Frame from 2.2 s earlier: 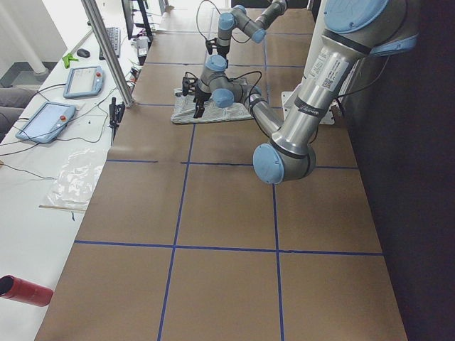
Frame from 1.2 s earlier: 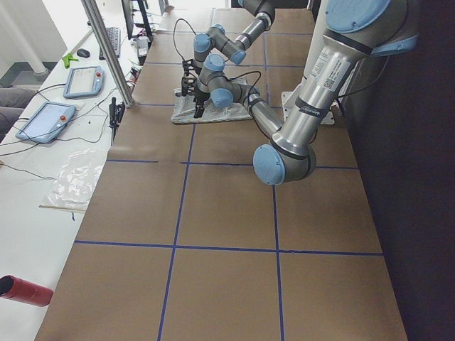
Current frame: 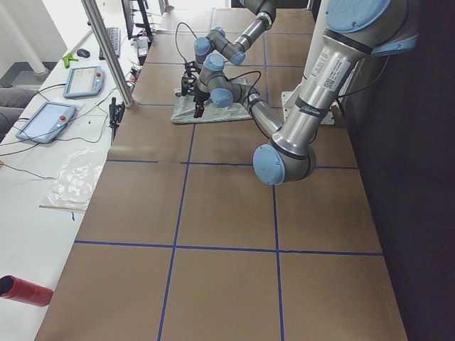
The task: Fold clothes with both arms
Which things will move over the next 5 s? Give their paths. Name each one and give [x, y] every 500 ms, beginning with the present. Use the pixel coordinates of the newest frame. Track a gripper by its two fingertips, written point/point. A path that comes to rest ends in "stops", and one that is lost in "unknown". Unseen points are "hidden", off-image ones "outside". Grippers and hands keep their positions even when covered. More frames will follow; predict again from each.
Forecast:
striped garment: [212, 103] [210, 98] [209, 93] stops
robot's left gripper: [196, 117]/[195, 103] [196, 115]/[195, 101] [197, 110]/[197, 95] [197, 109]/[197, 94] [197, 109]/[197, 94] [197, 108]/[197, 93] [197, 109]/[197, 94] [201, 109]/[200, 94] [231, 108]/[226, 94] [240, 106]/[232, 94] [245, 107]/[238, 96]
robot's right gripper: [207, 91]/[204, 80] [203, 77]/[199, 66] [199, 67]/[195, 57] [189, 69]/[186, 59] [186, 77]/[183, 67] [187, 77]/[184, 66] [184, 70]/[181, 59] [177, 56]/[175, 46] [189, 50]/[188, 42] [195, 47]/[196, 40] [196, 47]/[196, 40]

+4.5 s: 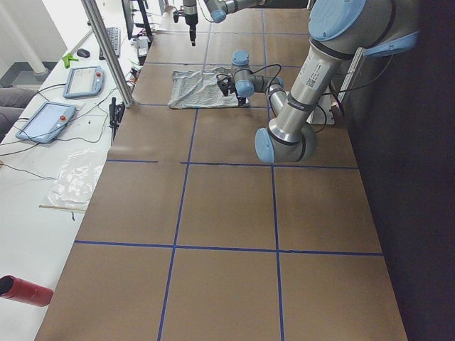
robot's left gripper: [240, 106]/[233, 94] [246, 107]/[238, 96] [248, 107]/[241, 97] [247, 106]/[242, 99] [243, 104]/[243, 103] [245, 105]/[245, 104] [247, 108]/[246, 107] stops
robot's right gripper: [195, 47]/[196, 40] [196, 47]/[196, 40] [196, 47]/[197, 40] [197, 47]/[198, 39] [198, 47]/[199, 40] [201, 47]/[203, 40] [216, 56]/[221, 50] [234, 73]/[242, 67] [244, 86]/[254, 80] [243, 90]/[254, 85] [242, 92]/[253, 87]

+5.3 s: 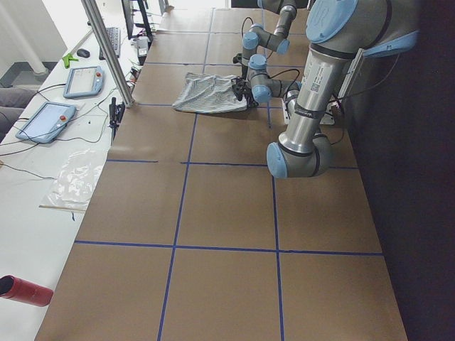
robot's right gripper: [242, 92]/[253, 86] [243, 92]/[253, 87] [248, 90]/[249, 90] [245, 92]/[252, 88] [245, 93]/[257, 87] [248, 94]/[259, 88] [248, 93]/[258, 87] [247, 93]/[256, 88] [249, 91]/[254, 89] stops

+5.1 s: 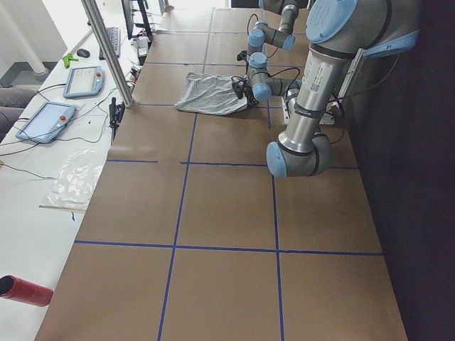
striped garment: [213, 94] [222, 96] [225, 98] [224, 100] [222, 102] [215, 101] [210, 101] stops
robot's left gripper: [249, 105]/[249, 105] [258, 101]/[258, 100] [272, 98]/[272, 97] [263, 96]/[263, 95] [235, 95]/[235, 95] [196, 109]/[193, 104] [192, 116]/[185, 102] [193, 117]/[187, 103] stops
robot's right gripper: [251, 88]/[251, 88] [256, 87]/[256, 86] [263, 85]/[263, 84] [258, 84]/[259, 84] [232, 81]/[232, 81] [194, 86]/[196, 85] [181, 80]/[190, 75] [183, 83]/[190, 76] [192, 93]/[194, 83] [198, 94]/[196, 82] [195, 87]/[192, 74]

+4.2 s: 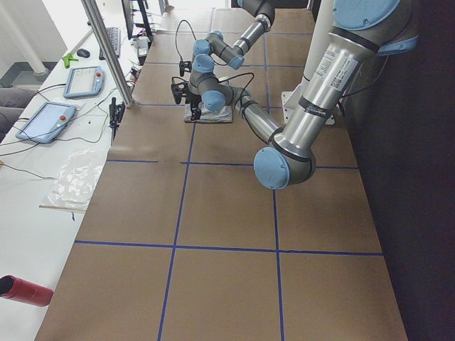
robot's left gripper: [193, 120]/[188, 105] [193, 120]/[188, 105] [194, 118]/[188, 103] [193, 118]/[189, 102] [186, 138]/[186, 120] [176, 182]/[183, 163] [183, 220]/[196, 199] [189, 236]/[202, 214] [189, 250]/[201, 227] stops
robot's right gripper: [196, 95]/[196, 83] [198, 92]/[196, 80] [188, 76]/[184, 64] [185, 64]/[180, 52] [190, 41]/[188, 32] [206, 16]/[204, 11] [217, 4]/outside [221, 2]/outside [221, 3]/outside [220, 9]/[222, 3] [220, 10]/[222, 5]

